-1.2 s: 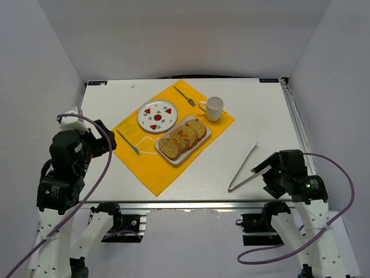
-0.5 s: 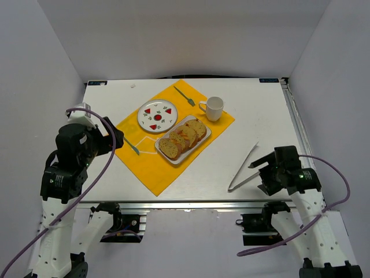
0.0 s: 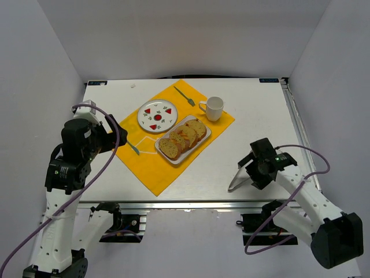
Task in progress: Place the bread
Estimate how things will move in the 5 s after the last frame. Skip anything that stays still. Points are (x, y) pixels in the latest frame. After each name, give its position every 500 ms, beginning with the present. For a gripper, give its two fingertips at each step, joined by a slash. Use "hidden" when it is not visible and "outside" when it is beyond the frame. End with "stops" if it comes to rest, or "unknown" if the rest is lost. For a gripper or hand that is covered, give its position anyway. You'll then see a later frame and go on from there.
metal tongs: (250, 169) (250, 169) (249, 170) (251, 155) (253, 143) (226, 137) (194, 133) (184, 137) (182, 145) (185, 149) (185, 151)
robot's left gripper: (104, 136)/(126, 130) (106, 136)/(127, 130) (105, 136)/(127, 130) (105, 134)/(126, 127) (103, 128)/(125, 122) (103, 124)/(125, 117) (102, 119)/(123, 112) (102, 119)/(122, 112) (103, 120)/(123, 113) stops
robot's right gripper: (240, 168)/(252, 183) (237, 168)/(250, 182) (241, 173)/(249, 180) (243, 153)/(251, 158) (252, 146)/(263, 150) (226, 140)/(237, 140) (187, 143)/(196, 137) (185, 146)/(193, 140) (183, 155)/(190, 148) (187, 158)/(193, 151) (187, 158)/(191, 155)

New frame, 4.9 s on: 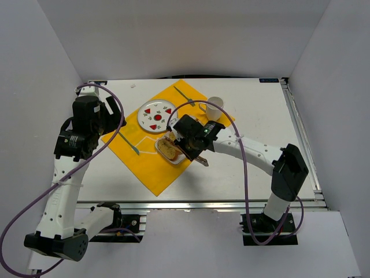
metal tongs: (186, 151) (184, 151) (176, 134) (172, 113) (168, 117) (172, 113) (173, 108) (209, 107) (267, 153) (263, 175) (261, 176)
bread slice: (168, 149) (167, 149) (156, 130) (156, 110) (152, 117) stops
robot's left gripper: (103, 123)/(123, 115) (102, 123)/(123, 116) (102, 123)/(122, 116) (101, 122)/(121, 115) (102, 122)/(123, 115) (101, 122)/(122, 115) (100, 123)/(120, 115) (98, 125)/(119, 117) (102, 129)/(122, 122) (101, 132)/(122, 125) (100, 134)/(121, 127)
robot's right gripper: (188, 158)/(191, 154) (186, 157)/(189, 154) (175, 141)/(179, 138) (172, 120)/(175, 119) (167, 123)/(171, 122) (169, 122)/(175, 121) (170, 114)/(179, 114) (209, 112)/(220, 113) (256, 159)/(265, 167) (254, 174)/(261, 185) (248, 164)/(260, 179)

